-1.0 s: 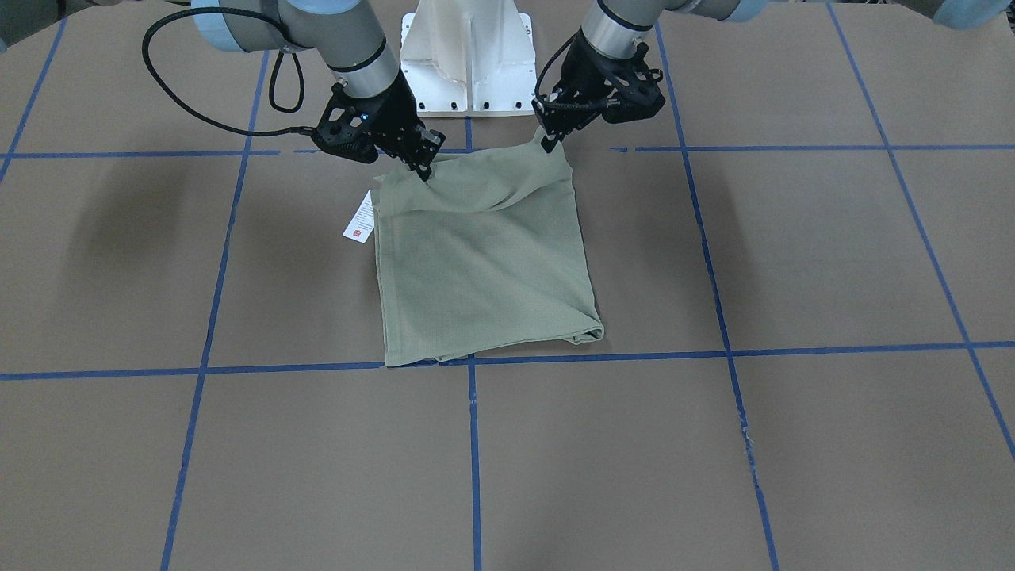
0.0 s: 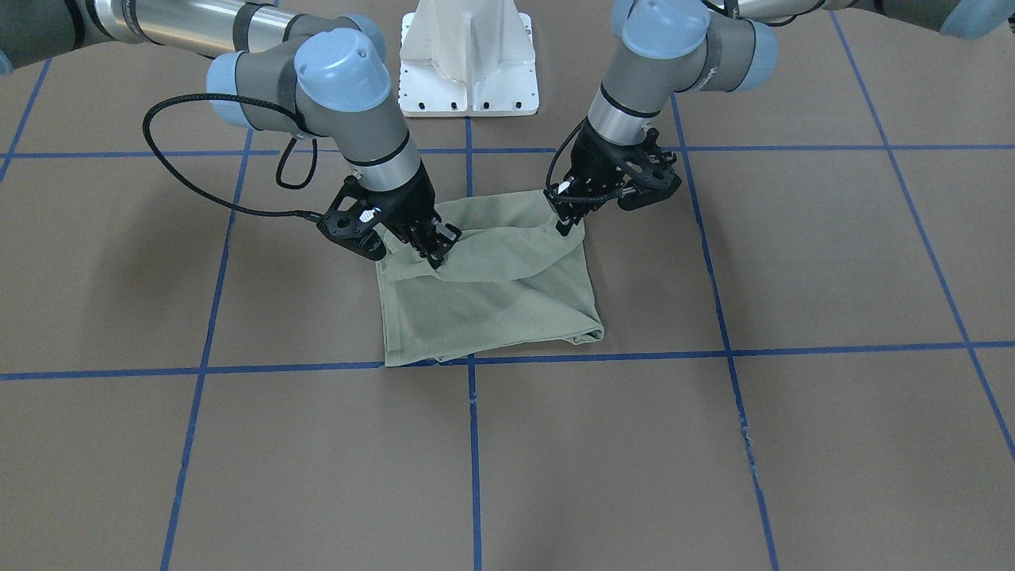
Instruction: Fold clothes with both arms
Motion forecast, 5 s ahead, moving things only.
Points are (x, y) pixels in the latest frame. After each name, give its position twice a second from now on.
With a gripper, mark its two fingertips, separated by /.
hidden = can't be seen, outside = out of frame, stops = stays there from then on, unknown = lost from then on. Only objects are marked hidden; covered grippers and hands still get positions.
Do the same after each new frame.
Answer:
robot's left gripper: (565, 233)/(562, 234) (624, 307)/(592, 324) (679, 324)/(632, 345) (758, 331)/(706, 344) (780, 328)/(728, 341) (782, 328)/(730, 340) (817, 335)/(762, 346) (994, 339)/(924, 336) outside outside outside
robot's right gripper: (437, 265)/(435, 264) (439, 312)/(415, 298) (444, 316)/(397, 289) (492, 269)/(437, 261) (498, 302)/(442, 304) (453, 362)/(395, 365) (412, 399)/(346, 402) (171, 397)/(86, 413) outside outside outside

